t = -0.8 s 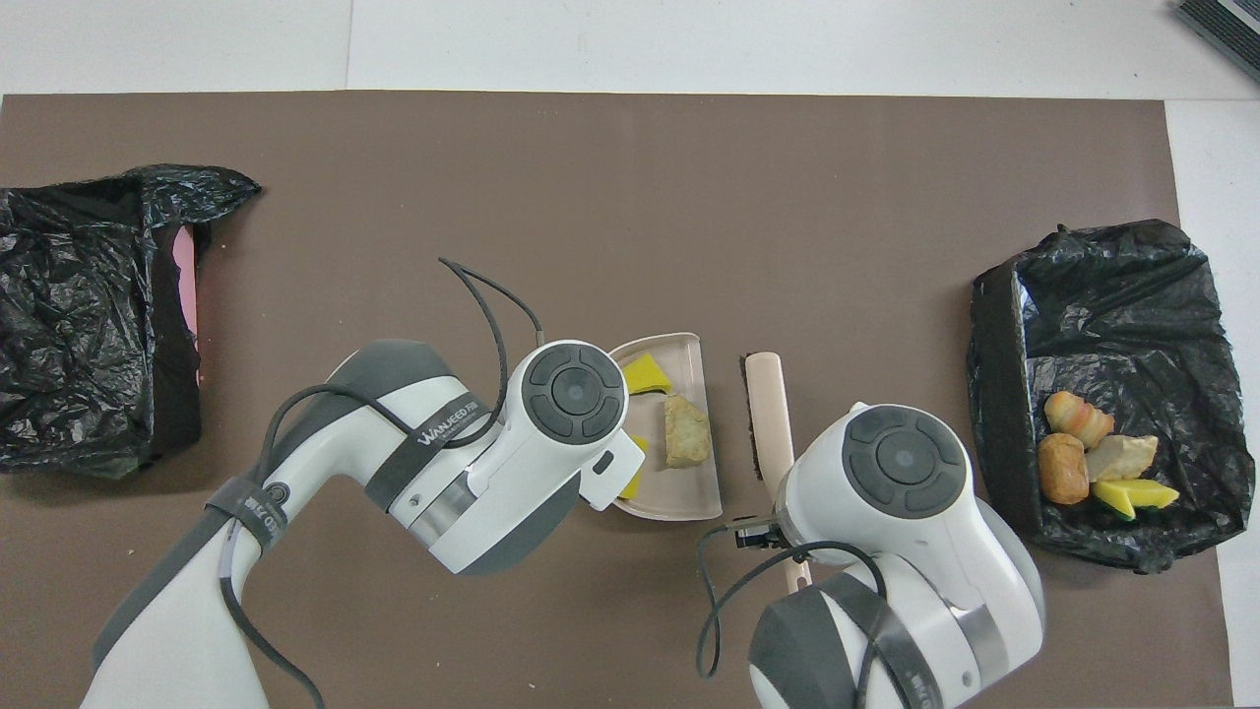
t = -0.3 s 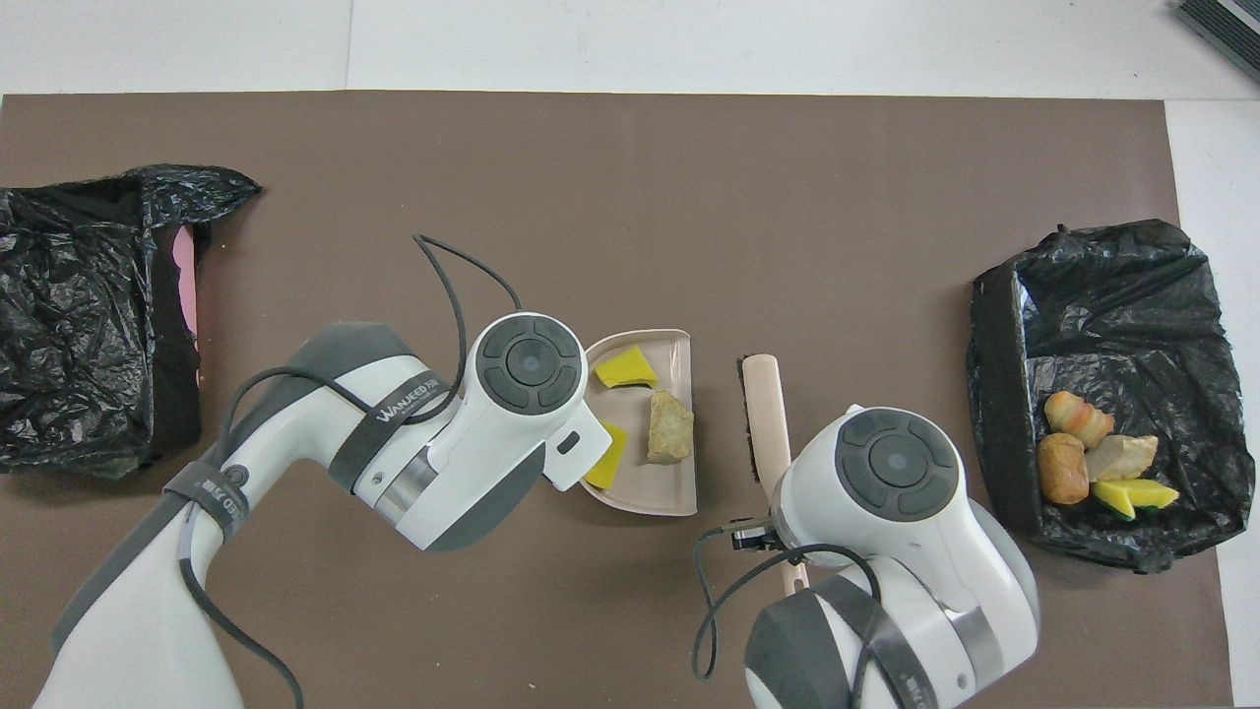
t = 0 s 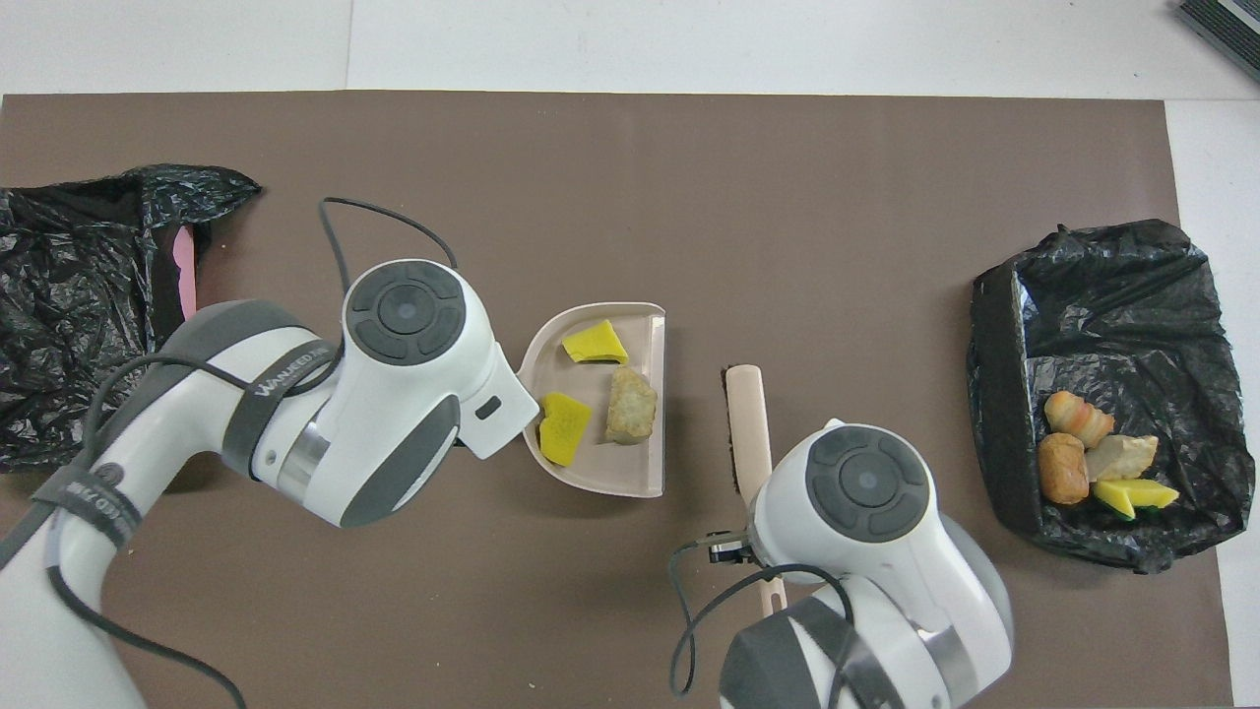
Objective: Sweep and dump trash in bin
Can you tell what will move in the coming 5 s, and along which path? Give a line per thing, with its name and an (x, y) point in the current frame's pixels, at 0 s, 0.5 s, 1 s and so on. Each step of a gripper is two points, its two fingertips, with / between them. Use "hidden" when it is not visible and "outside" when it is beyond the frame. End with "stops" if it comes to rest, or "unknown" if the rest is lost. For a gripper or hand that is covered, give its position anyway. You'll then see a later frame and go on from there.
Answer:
beige dustpan: (585, 400) (426, 353) (200, 328) (51, 327) (0, 340) (0, 354) hidden (30, 287) (250, 270) (409, 256) (540, 266)
beige hand brush: (758, 481) (686, 558) (664, 609) (669, 612) (669, 604) stops
yellow sponge wedge: (595, 343) (442, 298) (215, 278) (55, 272) (0, 290) (38, 306) (55, 313) hidden hidden hidden hidden
yellow and green sponge piece: (563, 427) (408, 393) (191, 377) hidden (0, 394) (0, 380) (5, 389) (55, 412) (55, 412) hidden hidden
striped croissant piece: (630, 406) (479, 361) (258, 334) (78, 328) (35, 341) (95, 323) (102, 325) hidden hidden hidden hidden
robot's left gripper: (433, 385)/(435, 358) (242, 372)/(240, 344) (30, 386)/(23, 358) outside outside outside outside outside (158, 367)/(135, 350) (415, 364)/(390, 356) (581, 377)/(555, 374)
robot's right gripper: (753, 566)/(731, 568) (694, 623)/(672, 624) (674, 658)/(654, 658) (685, 666)/(665, 667) (691, 659)/(653, 662) (708, 585)/(627, 587) (753, 510)/(669, 501) (936, 408)/(844, 387) (1015, 374)/(916, 351) (1143, 350)/(1035, 331) (1258, 337)/(1149, 327)

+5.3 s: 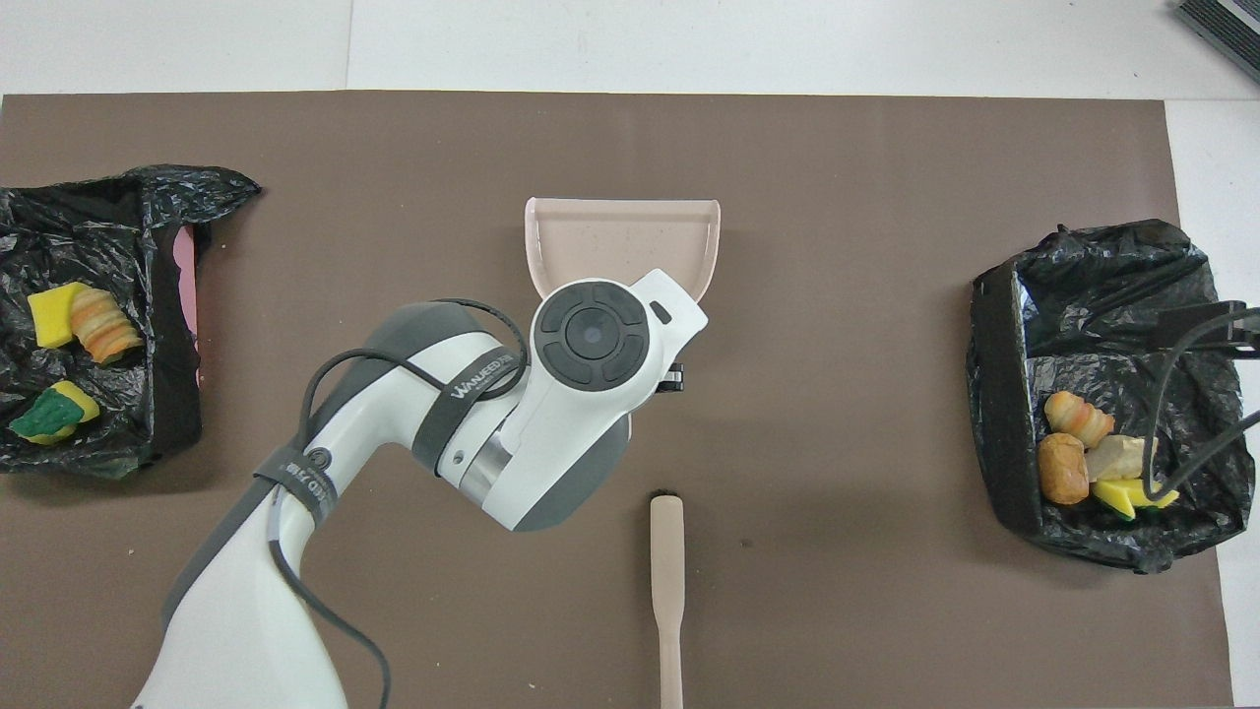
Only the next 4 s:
beige dustpan: (622, 272) (663, 281) stops
robot's left gripper: (657, 377)/(631, 377) (686, 380)/(662, 381) (679, 367)/(636, 369) (611, 370)/(530, 371) (430, 367)/(334, 356) (199, 363)/(77, 342) (159, 364)/(35, 342) stops
robot's right gripper: outside/(1157, 358) outside/(1165, 411) outside/(1161, 400) outside/(1161, 377) stops

